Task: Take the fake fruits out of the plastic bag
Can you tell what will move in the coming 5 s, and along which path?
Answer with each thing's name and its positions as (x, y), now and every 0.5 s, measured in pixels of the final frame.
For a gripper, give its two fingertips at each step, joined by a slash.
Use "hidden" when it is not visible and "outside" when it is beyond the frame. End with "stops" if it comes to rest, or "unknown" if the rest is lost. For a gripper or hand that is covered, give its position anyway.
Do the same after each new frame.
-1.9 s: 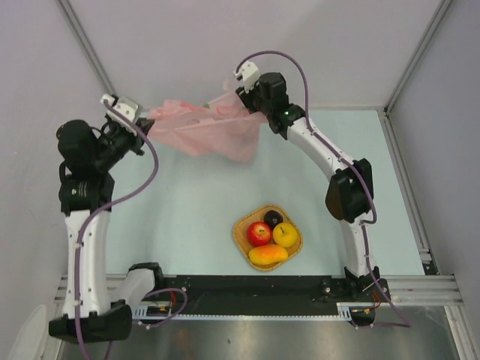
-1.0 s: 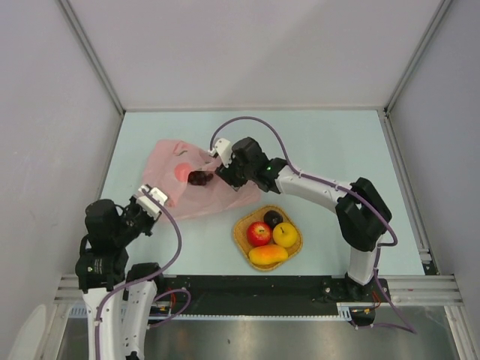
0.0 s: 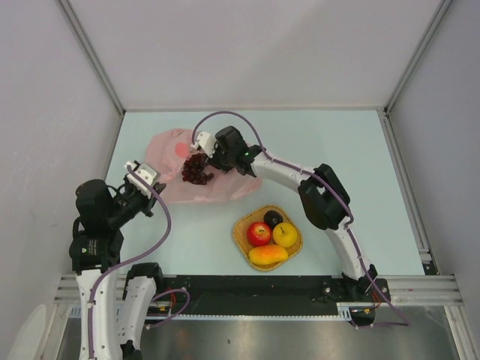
dark round fruit: hidden hidden (223, 159) hidden hidden hidden hidden (224, 162) (250, 199) (252, 213) (248, 217)
robot's right gripper: (216, 165)/(220, 158) (222, 164)/(227, 149) (222, 164)/(224, 156) (215, 162)/(218, 155) (209, 169)/(214, 160) (215, 162)/(223, 149) (219, 161)/(224, 153) (208, 147)/(213, 138) (241, 201)/(242, 190) (245, 220)/(244, 209) (243, 225)/(242, 214)

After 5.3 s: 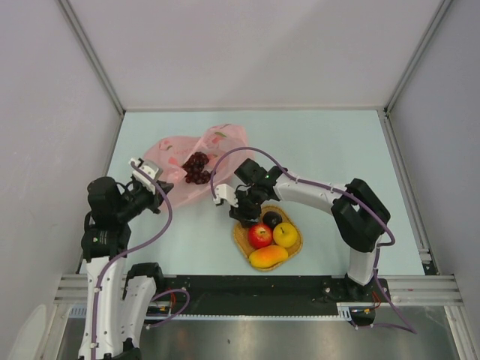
pink plastic bag: (198, 164) (195, 164) (191, 164) (189, 166) (188, 173) (189, 174) (190, 174) (191, 175) (192, 174) stops
robot's left gripper: (173, 184)/(173, 184) (173, 184)/(173, 184) (173, 184)/(173, 184) (166, 188)/(166, 188) (162, 186)/(162, 186) (168, 192)/(168, 192) (170, 193)/(170, 193) (170, 192)/(170, 192) (169, 189)/(169, 189) (170, 187)/(170, 187) (168, 181)/(168, 181)
robot's right gripper: (243, 225)/(241, 214) (243, 229)/(243, 214) (232, 218)/(231, 197) (216, 174)/(217, 164) (213, 211)/(215, 208) (202, 163)/(204, 160) (209, 180)/(211, 178) (214, 178)/(216, 176) (215, 164)/(217, 160) (211, 165)/(213, 157) (206, 166)/(206, 154)

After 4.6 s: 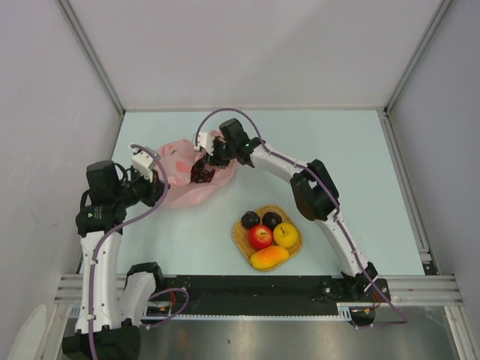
pink plastic bag: (193, 171) (192, 170) (195, 168) (203, 171) (209, 172) (208, 173) (204, 179) stops
dark red grape bunch: (201, 171) (198, 167) (196, 163) (193, 166) (197, 146) (197, 140) (196, 163) (196, 179) stops
robot's left gripper: (169, 185)/(169, 185) (169, 182)/(169, 182) (169, 179)/(169, 179) (169, 166)/(169, 166) (163, 159)/(163, 159) (156, 140)/(176, 147) (170, 121)/(182, 129) (188, 158)/(196, 167) (188, 163)/(192, 166) (190, 158)/(190, 158) (189, 156)/(192, 159)
robot's right gripper: (210, 164)/(211, 156) (204, 164)/(204, 153) (205, 161)/(205, 161) (193, 150)/(193, 150) (203, 140)/(203, 140) (203, 130)/(203, 130) (198, 171)/(198, 171) (197, 166)/(197, 166) stops

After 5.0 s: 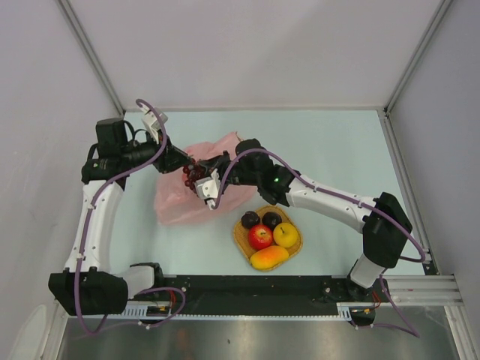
dark red grape bunch: (197, 179) (198, 178) (197, 178) (196, 178) (199, 173) (197, 154) (209, 154) (253, 193) (264, 216) (273, 228) (274, 228)
robot's left gripper: (189, 156)/(192, 159) (187, 158)/(193, 166) (190, 154)/(195, 160) (197, 154)/(197, 154) (197, 147)/(197, 147) (194, 125)/(194, 125) (202, 107)/(202, 107) (259, 158)/(259, 158) (274, 198)/(274, 198) (276, 212)/(276, 212) (279, 210)/(279, 210)
robot's right gripper: (198, 164)/(198, 164) (198, 164)/(198, 164) (198, 163)/(198, 163) (198, 163)/(198, 163) (209, 173)/(209, 145) (251, 120)/(268, 106) (289, 129)/(310, 126) (316, 137)/(338, 137) (330, 150)/(353, 152) (338, 155)/(360, 160) (340, 156)/(362, 161)

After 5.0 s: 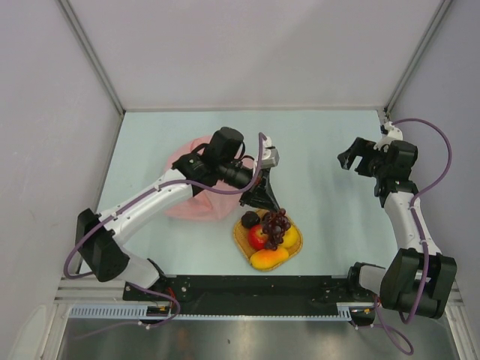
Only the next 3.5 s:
pink plastic bag: (208, 180) (208, 180) (208, 180) (208, 180) (210, 181) (214, 175) (219, 160) (222, 148)
dark red grape bunch: (275, 228) (271, 225) (266, 223) (264, 223) stops
robot's left gripper: (279, 210)/(279, 210) (272, 208)/(272, 208) (264, 215)/(264, 215) (261, 217)/(263, 225) (235, 174)/(247, 191) (205, 219)/(205, 219) (206, 174)/(206, 174) (177, 159)/(199, 174)
robot's right gripper: (340, 156)/(362, 161) (340, 156)/(362, 161) (339, 156)/(361, 161) (338, 157)/(360, 162) (337, 156)/(358, 161) (333, 149)/(355, 152) (328, 147)/(349, 150) (326, 164)/(352, 164)

